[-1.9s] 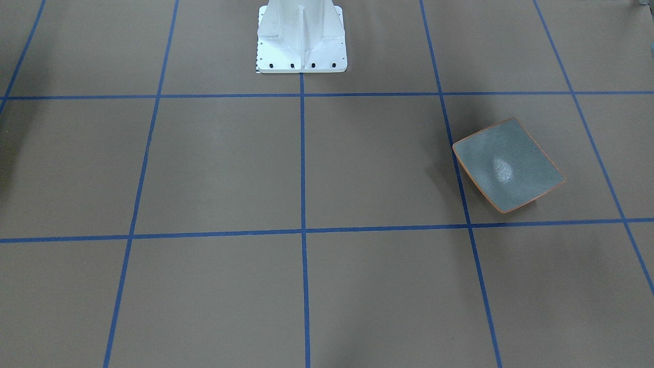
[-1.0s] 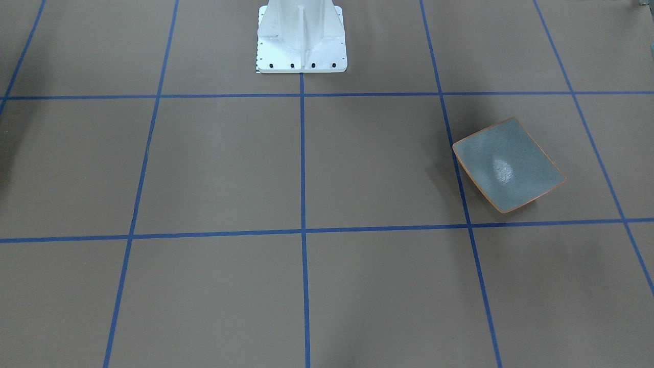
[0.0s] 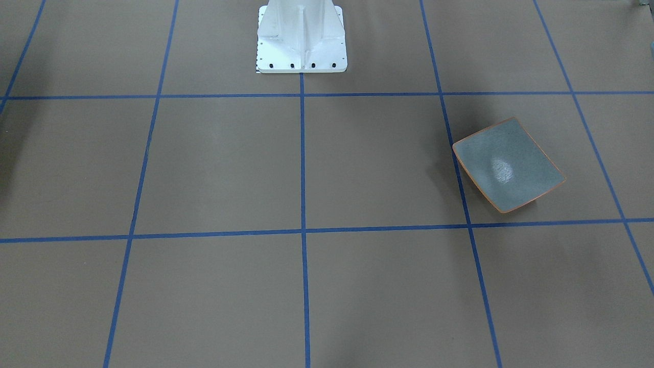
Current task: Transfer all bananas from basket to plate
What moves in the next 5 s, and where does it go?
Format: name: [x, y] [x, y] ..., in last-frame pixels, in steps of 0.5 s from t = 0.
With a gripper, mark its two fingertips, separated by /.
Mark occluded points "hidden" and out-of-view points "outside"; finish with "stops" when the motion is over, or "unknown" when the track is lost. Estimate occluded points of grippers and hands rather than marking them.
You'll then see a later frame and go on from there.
yellow banana: hidden hidden hidden hidden [1, 127] [63, 131] [129, 128] [194, 120] [259, 111] [284, 105] [293, 101]
robot's left gripper: outside outside outside outside outside/[630, 182] [611, 205]/[571, 203] [495, 201]/[463, 201] [439, 178]/[413, 176] [407, 151]/[382, 145] [374, 119]/[348, 106] [335, 87]/[308, 70]
robot's right gripper: outside outside outside outside outside [112, 166]/[93, 167] [193, 158]/[176, 158] [247, 149]/[230, 148] [282, 142]/[267, 139] [293, 138]/[277, 135] [298, 135]/[282, 133]

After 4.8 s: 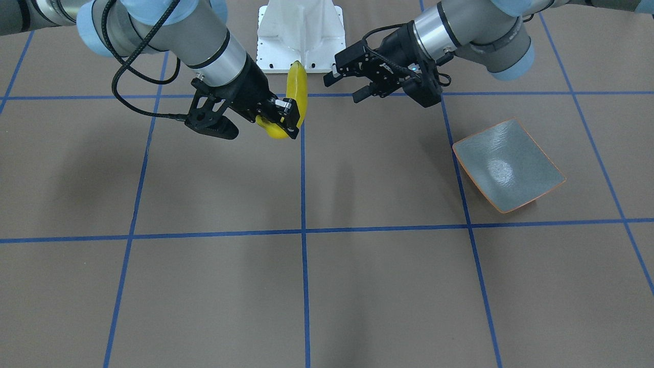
yellow banana: [292, 102] [294, 100] [297, 97] [298, 95] [299, 93] [299, 92] [299, 93] [301, 96] [303, 99] [329, 131] [390, 146]
robot's left gripper: [353, 100]/[326, 84] [325, 81]/[297, 64] [319, 86]/[291, 69] [315, 87]/[286, 71] [307, 84]/[282, 70] [301, 83]/[285, 74] [298, 82]/[286, 76] [297, 80]/[285, 75] [300, 86]/[288, 82] [318, 117]/[307, 114] [383, 142]/[373, 144]
robot's right gripper: [297, 136]/[281, 133] [300, 132]/[284, 130] [306, 125]/[290, 124] [307, 123]/[291, 122] [308, 120]/[292, 120] [306, 121]/[290, 120] [306, 119]/[290, 119] [313, 116]/[281, 115] [311, 108]/[274, 108] [264, 104]/[227, 105] [200, 127]/[164, 131]

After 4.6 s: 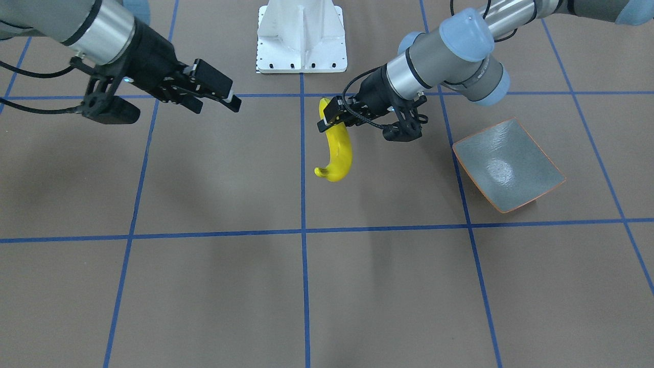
yellow banana: [338, 142] [412, 148] [485, 153] [507, 154] [510, 157] [507, 164] stops
robot's left gripper: [330, 129]/[319, 128] [413, 142]/[405, 145] [480, 140]/[474, 146] [494, 137]/[488, 143] [495, 143]/[489, 150] [522, 142]/[509, 158] [568, 158]/[557, 172] [608, 172]/[593, 184] stops
robot's right gripper: [242, 109]/[206, 111] [191, 133]/[155, 137] [179, 146]/[143, 150] [178, 153]/[142, 155] [178, 153]/[142, 156] [178, 153]/[142, 156] [131, 168]/[94, 173] [17, 192]/outside outside outside outside

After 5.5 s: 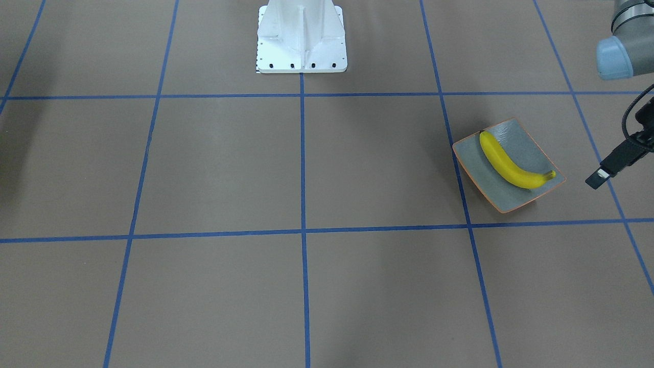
yellow banana: hidden hidden hidden hidden hidden hidden hidden hidden hidden [159, 188] [211, 165]
robot's left gripper: [607, 176]/[590, 186] [606, 177]/[589, 186] [606, 178]/[589, 187] [605, 179]/[588, 188] [605, 181]/[587, 189] [605, 181]/[587, 189] [605, 180]/[587, 189] [600, 182]/[581, 190] [567, 188]/[545, 194] [532, 192]/[505, 195] [468, 194]/[440, 192]
robot's right gripper: outside outside outside outside outside outside outside outside outside [127, 181]/[107, 186] [253, 145]/[236, 149]

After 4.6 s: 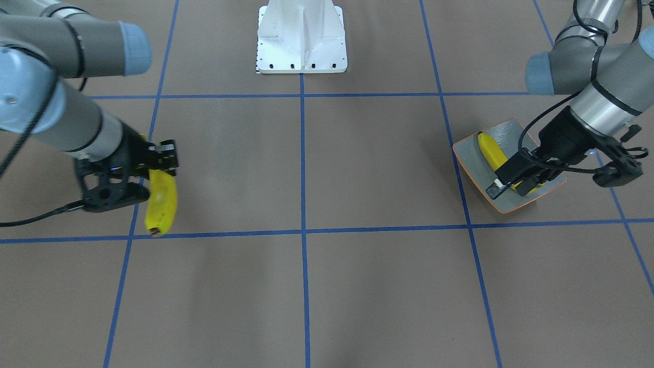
yellow banana: [159, 188] [233, 155] [300, 124] [305, 121] [308, 117] [309, 115] [311, 112] [311, 111] [309, 113] [305, 116] [301, 120]
robot's left gripper: [516, 193]/[489, 195] [446, 191]/[419, 188] [393, 168]/[367, 159] [356, 142]/[330, 126] [330, 131]/[303, 112] [328, 132]/[301, 115] [324, 130]/[296, 113] [318, 130]/[294, 115] [311, 129]/[295, 120] stops
robot's right gripper: [177, 171]/[158, 176] [274, 133]/[257, 137] [306, 110]/[290, 114] [311, 105]/[295, 110] [313, 100]/[297, 106] [315, 94]/[299, 99] [316, 93]/[300, 99] [316, 92]/[300, 98] [315, 91]/[300, 98] [318, 92]/[301, 99] [326, 87]/[289, 100]

